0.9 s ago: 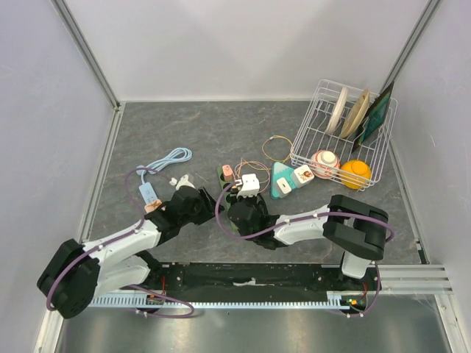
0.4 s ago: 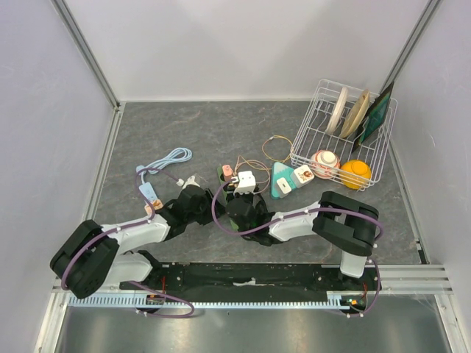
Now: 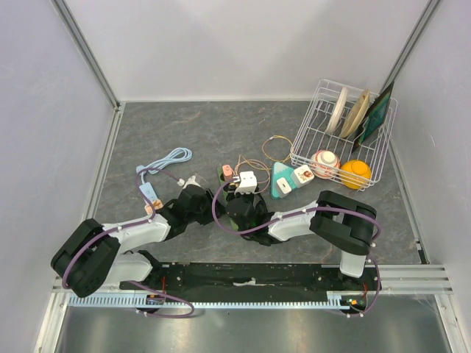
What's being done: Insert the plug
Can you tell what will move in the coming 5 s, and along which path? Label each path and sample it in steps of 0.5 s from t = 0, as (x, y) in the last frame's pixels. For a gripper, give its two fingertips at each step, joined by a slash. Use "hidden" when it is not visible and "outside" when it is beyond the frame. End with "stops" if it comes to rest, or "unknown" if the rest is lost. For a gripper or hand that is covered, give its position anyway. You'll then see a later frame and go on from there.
robot's left gripper: (220, 214)/(227, 210) (222, 213)/(229, 209) (207, 206)/(212, 201) (202, 208)/(208, 203) (202, 209)/(208, 204) (201, 208)/(207, 204) (199, 208)/(205, 203) (197, 208)/(203, 203) (205, 214)/(213, 210) (218, 214)/(225, 210) (222, 214)/(229, 210)
robot's right gripper: (231, 188)/(238, 187) (230, 189)/(237, 189) (230, 195)/(237, 194) (229, 195)/(237, 194) (228, 194)/(236, 193) (229, 194)/(237, 193) (223, 197)/(236, 194) (215, 196)/(236, 188) (223, 190)/(240, 185) (225, 189)/(240, 185) (227, 190)/(236, 187)

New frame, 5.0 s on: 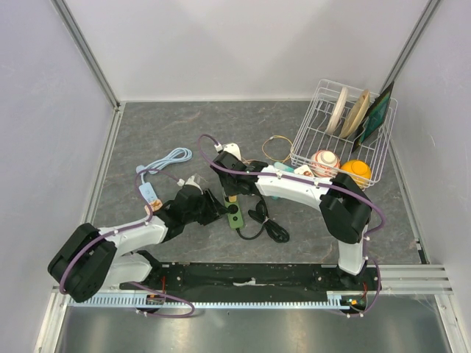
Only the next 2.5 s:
robot's left gripper: (222, 214)/(229, 210) (227, 215)/(231, 212) (228, 215)/(231, 213) (223, 215)/(228, 211) (199, 185)/(213, 179) (130, 155)/(155, 150)
robot's right gripper: (227, 190)/(236, 187) (227, 191)/(235, 188) (228, 193)/(235, 191) (228, 193)/(236, 191) (228, 174)/(252, 168) (311, 128)/(342, 131)

